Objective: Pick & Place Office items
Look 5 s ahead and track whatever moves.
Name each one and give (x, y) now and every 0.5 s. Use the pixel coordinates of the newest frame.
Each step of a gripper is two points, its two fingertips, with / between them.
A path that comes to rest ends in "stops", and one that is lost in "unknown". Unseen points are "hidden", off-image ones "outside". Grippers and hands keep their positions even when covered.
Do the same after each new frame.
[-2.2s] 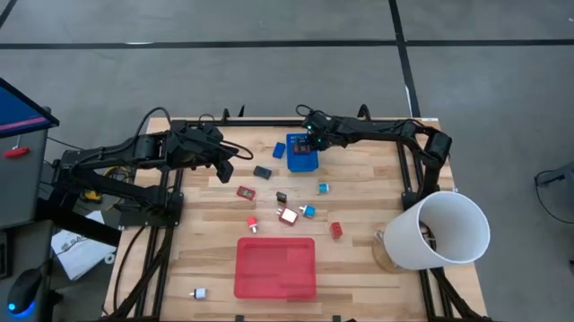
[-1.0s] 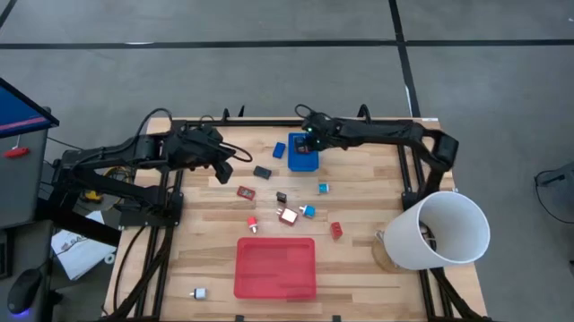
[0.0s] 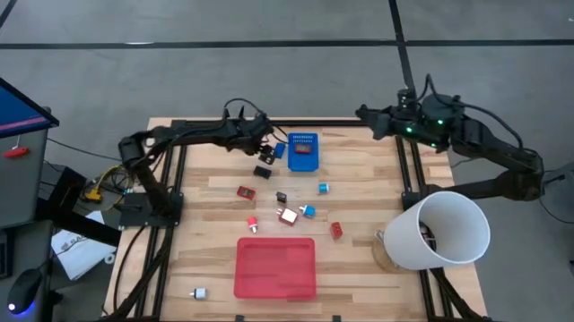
robot's left gripper: (257, 147)/(268, 153) (264, 151)/(274, 156) (266, 150)/(277, 156) (262, 151)/(272, 158) (282, 145)/(286, 156) (281, 135)/(281, 136) (274, 144)/(274, 144) (271, 148)/(271, 148) (275, 149)/(275, 149) (278, 142)/(278, 142) (279, 148)/(279, 148)
robot's right gripper: (357, 111)/(360, 110) (370, 110)/(373, 109) (369, 112)/(372, 111) (370, 111)/(372, 110) (380, 109)/(381, 108) (382, 111)/(384, 110) (382, 113)/(383, 111) (382, 113)/(383, 112) (381, 116)/(382, 114) (380, 117)/(382, 116) (380, 121)/(382, 119)

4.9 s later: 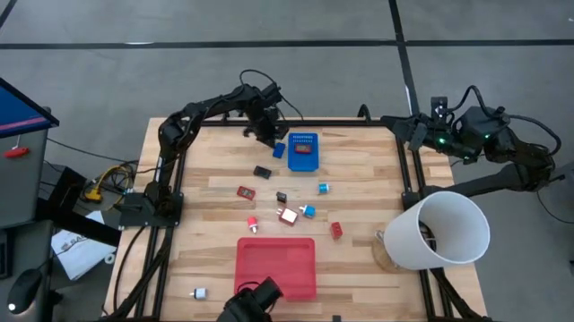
blue flash drive: (279, 150) (279, 150) (279, 150) (279, 150) (279, 150) (280, 150) (273, 151) (255, 151) (248, 150) stops
robot's left gripper: (275, 148)/(275, 148) (285, 143)/(285, 143) (285, 142)/(285, 142) (279, 147)/(279, 147) (278, 152)/(278, 152) (278, 151)/(278, 151) (272, 154)/(272, 154) (249, 152)/(249, 152) (243, 146)/(247, 147) (243, 146)/(255, 151) (244, 150)/(252, 153)

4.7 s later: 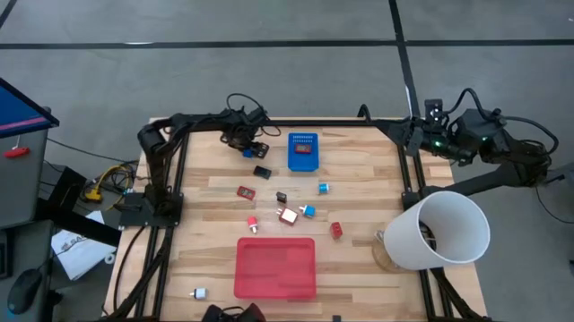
blue flash drive: (248, 150) (247, 148) (280, 146) (304, 149) (305, 152) (303, 156) stops
robot's left gripper: (243, 149)/(254, 154) (244, 148)/(251, 151) (277, 146)/(280, 153) (298, 146)/(298, 153) (304, 147)/(304, 154) (304, 136)/(305, 149) (273, 148)/(271, 158) (270, 160)/(265, 175) (266, 165)/(262, 178) (264, 168)/(262, 179) (265, 162)/(265, 169)

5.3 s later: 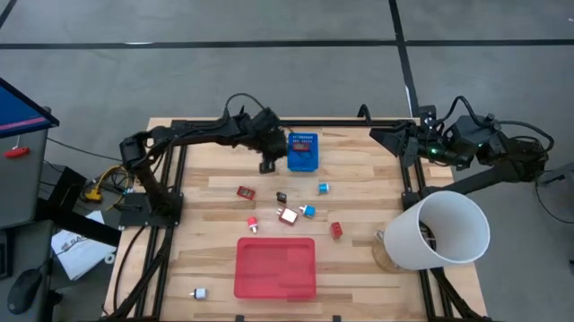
black flash drive: (277, 153) (300, 152) (302, 155) stops
red flash drive: (246, 192) (246, 192) (246, 192) (246, 192) (246, 192) (246, 192) (246, 192) (246, 192) hidden hidden (303, 150)
robot's left gripper: (282, 149)/(282, 157) (301, 147)/(300, 154) (305, 145)/(305, 153) (303, 135)/(304, 145) (273, 155)/(271, 164) (245, 185)/(241, 197) (249, 187)/(244, 200) (253, 190)/(248, 201) (261, 184)/(259, 191) (299, 148)/(298, 156) (306, 147)/(305, 154)

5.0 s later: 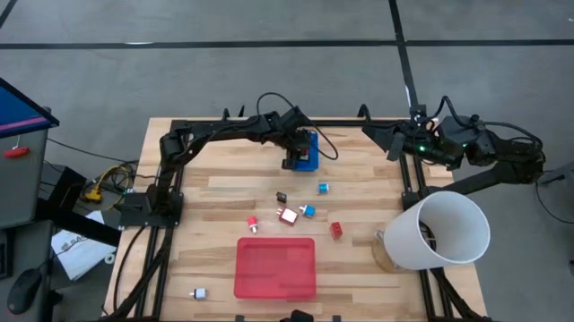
small black adapter: (282, 197) (282, 197) (282, 197) (282, 197) (282, 197) (282, 197) (282, 197) (288, 179) (299, 150) (303, 151) (306, 151)
robot's left gripper: (306, 147)/(305, 154) (307, 127)/(306, 142) (302, 131)/(303, 146) (270, 180)/(266, 195) (279, 191)/(278, 200) (286, 189)/(284, 200) (288, 193)/(286, 202) (290, 188)/(290, 190) (297, 138)/(298, 138) (296, 142)/(298, 142) (306, 143)/(309, 144)
robot's right gripper: (363, 128)/(365, 126) (363, 128)/(365, 126) (362, 131)/(364, 128) (357, 142)/(360, 139) (357, 142)/(359, 139) (350, 145)/(352, 142) stops

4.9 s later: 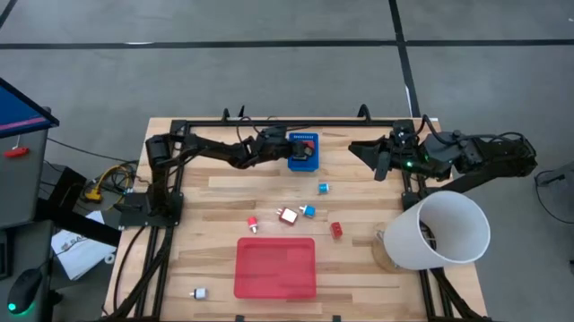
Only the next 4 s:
robot's left gripper: (306, 145)/(308, 145) (300, 130)/(306, 132) (279, 159)/(284, 168) (235, 200)/(238, 208) (197, 250)/(198, 263) (195, 285)/(195, 299) (201, 287)/(201, 301) (201, 283)/(203, 293) (207, 243)/(210, 250)

